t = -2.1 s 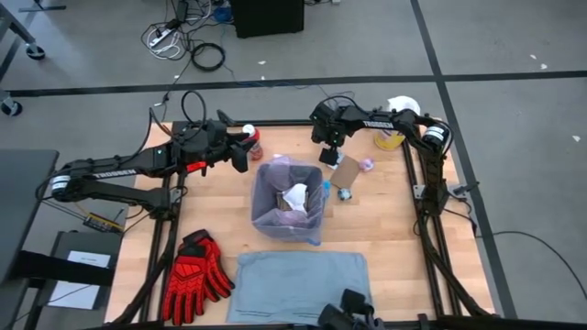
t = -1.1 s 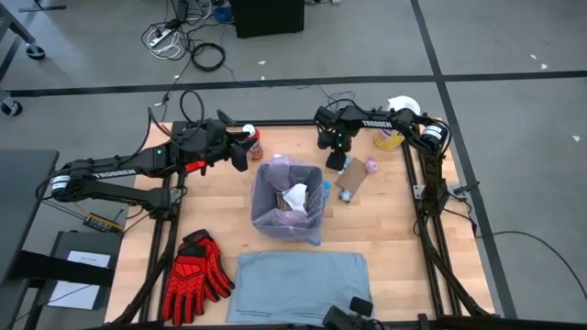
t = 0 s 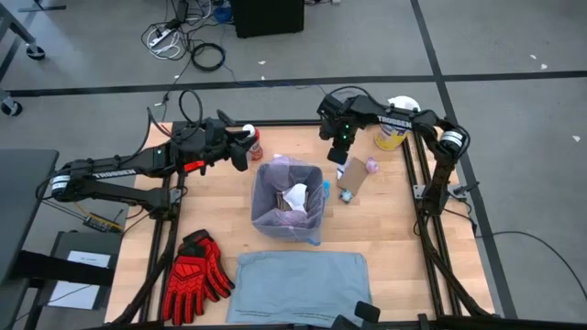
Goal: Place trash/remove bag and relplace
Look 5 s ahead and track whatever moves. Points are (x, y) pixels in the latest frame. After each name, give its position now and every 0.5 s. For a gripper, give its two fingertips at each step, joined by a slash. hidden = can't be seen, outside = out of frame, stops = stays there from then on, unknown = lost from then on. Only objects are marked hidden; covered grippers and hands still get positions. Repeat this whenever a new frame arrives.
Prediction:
pink crumpled paper ball: (371, 166) (374, 168) (376, 171) (371, 171) (344, 156) (307, 153) (291, 183) (288, 197) (286, 211) stops
robot's left gripper: (251, 132)/(257, 138) (250, 136)/(257, 142) (250, 136)/(257, 143) (248, 134)/(255, 140) (249, 132)/(256, 138) (249, 129)/(256, 135) (250, 131)/(257, 139) (251, 132)/(257, 140) (250, 131)/(257, 139) (250, 130)/(257, 139) (260, 142)/(266, 150)
robot's right gripper: (338, 149)/(338, 149) (365, 160)/(369, 152) (375, 177)/(382, 168) (376, 174)/(376, 174) (340, 146)/(340, 146) (296, 139)/(296, 139) (286, 184)/(286, 182) (298, 171)/(299, 158) (339, 162)/(341, 153) (343, 187)/(346, 179) (343, 198)/(348, 187)

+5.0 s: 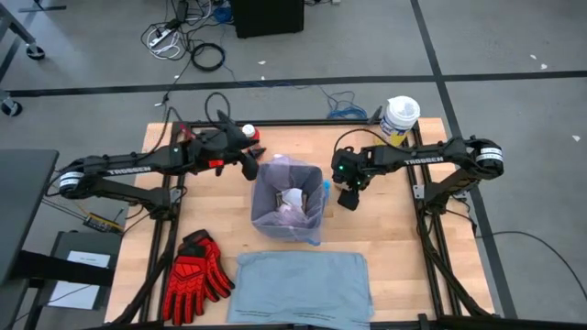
grey-blue crumpled paper ball: hidden hidden hidden (317, 166) (301, 175) (293, 199) (292, 204) stops
bright blue crumpled paper: (325, 189) (325, 189) (325, 189) (325, 189) (325, 189) (325, 189) (325, 189) (325, 189) (325, 189) hidden (327, 166)
robot's left gripper: (260, 142)/(266, 150) (267, 138)/(273, 146) (263, 124)/(269, 134) (262, 132)/(266, 140) (275, 139)/(278, 149) (289, 140)/(291, 150) (310, 146)/(312, 158) (313, 127)/(317, 144) (301, 132)/(308, 147) (297, 132)/(306, 145) (293, 133)/(301, 146)
robot's right gripper: (343, 198)/(348, 187) (342, 202)/(347, 192) (338, 193)/(338, 192) (319, 148)/(320, 147) (299, 184)/(298, 180) (298, 183)/(296, 162) (331, 155)/(337, 136) (333, 186)/(337, 170) (324, 194)/(325, 180) (322, 192)/(323, 186) (327, 171)/(327, 171)

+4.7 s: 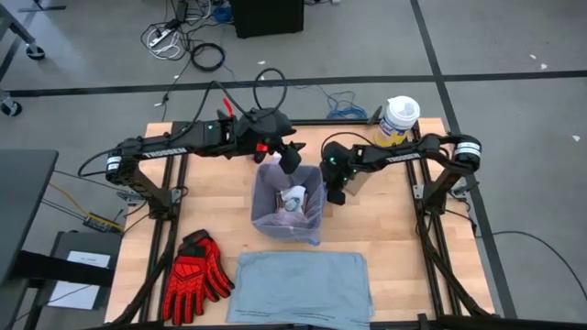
pink crumpled paper ball: (286, 211) (286, 211) (286, 211) (286, 211) (286, 211) (286, 211) (284, 213) (281, 217) (276, 221) (269, 225) (268, 226)
grey-blue crumpled paper ball: (292, 204) (292, 204) (292, 204) (292, 204) (292, 204) (292, 204) (290, 206) (287, 210) (282, 213) (276, 217) (274, 218)
bright blue crumpled paper: (325, 187) (328, 151) (318, 138) (296, 171) (287, 183) (278, 196) (272, 202) (269, 205) (265, 208) (259, 213) (258, 214)
grey bin with purple bag: (288, 201) (288, 201) (288, 201) (288, 201) (288, 201) (288, 201) (285, 202) (281, 205) (276, 208) (271, 211) (270, 212)
robot's left gripper: (296, 132)/(305, 145) (296, 130)/(304, 144) (296, 129)/(305, 142) (285, 109)/(293, 125) (288, 108)/(297, 124) (306, 122)/(312, 137) (323, 118)/(330, 127) (310, 101)/(320, 107) (306, 108)/(316, 113) (286, 111)/(296, 118) (271, 115)/(277, 125)
robot's right gripper: (323, 187)/(323, 186) (330, 158)/(330, 158) (319, 149)/(319, 149) (300, 178)/(300, 178) (300, 185)/(298, 176) (320, 137)/(327, 125) (339, 160)/(343, 151) (314, 180)/(314, 171) (289, 190)/(288, 181) (300, 171)/(304, 161) (296, 171)/(299, 164)

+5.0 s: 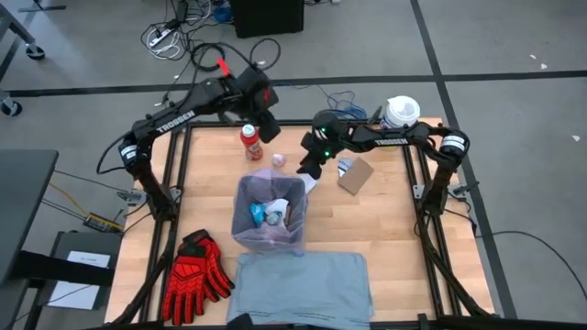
robot's left gripper: (271, 115)/(277, 125) (257, 120)/(260, 129) (249, 117)/(255, 128) (249, 117)/(255, 131) (245, 115)/(252, 129) (237, 101)/(245, 113) (217, 103)/(228, 114) (243, 121)/(253, 131) (243, 123)/(252, 134) (244, 125)/(254, 136) (248, 128)/(257, 136)
robot's right gripper: (296, 171)/(299, 164) (311, 158)/(314, 150) (315, 141)/(320, 135) (315, 140)/(319, 132) (315, 140)/(318, 133) (314, 141)/(318, 134) stops

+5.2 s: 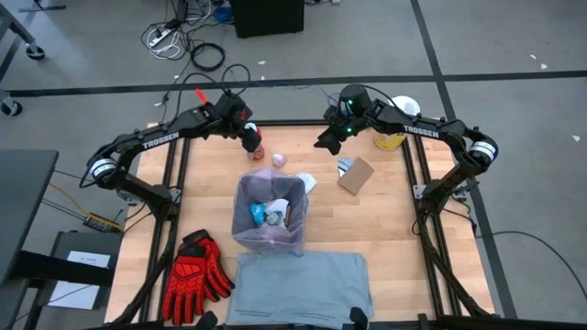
red bottle with white cap: (254, 142) (255, 136) (259, 119) (260, 126) (263, 173) (258, 194) (265, 199) (273, 203) (277, 205) stops
robot's left gripper: (249, 128)/(256, 135) (252, 124)/(258, 130) (246, 96)/(253, 104) (250, 110)/(256, 118) (254, 154)/(257, 165) (257, 174)/(262, 189) (269, 190)/(272, 206) (263, 148)/(272, 164) (250, 132)/(262, 139) (258, 133)/(270, 139) (255, 123)/(268, 129)
robot's right gripper: (313, 144)/(316, 138) (313, 144)/(316, 138) (313, 145)/(316, 139) (312, 155)/(314, 148) (309, 163)/(311, 156) (302, 165)/(306, 158) (304, 163)/(308, 155) (309, 157)/(313, 149) (309, 175)/(313, 170) (306, 181)/(309, 176) (306, 179)/(306, 179)

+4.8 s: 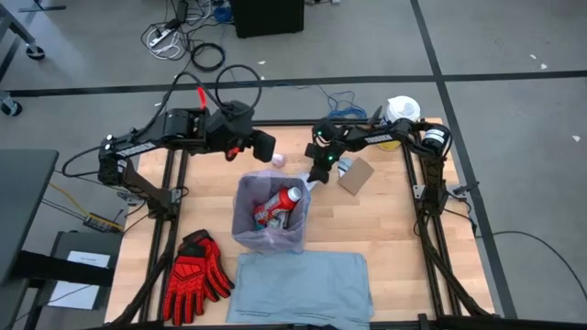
white paper scrap: (305, 182) (308, 165) (308, 151) (288, 163) (267, 194) (259, 204) stops
robot's left gripper: (260, 132)/(272, 138) (254, 117)/(267, 126) (258, 107)/(268, 117) (271, 100)/(278, 112) (275, 100)/(280, 113) (268, 96)/(273, 110) (249, 115)/(256, 124) (249, 125)/(256, 130) (241, 141)/(247, 144) (261, 141)/(265, 147) (279, 157)/(282, 164)
robot's right gripper: (305, 181)/(306, 177) (308, 171)/(308, 171) (315, 137)/(315, 137) (298, 160)/(298, 160) (275, 187)/(275, 187) (270, 182)/(267, 175) (290, 169)/(290, 159) (305, 153)/(305, 142) (323, 109)/(330, 104) (335, 93)/(343, 92) (337, 91)/(345, 89)

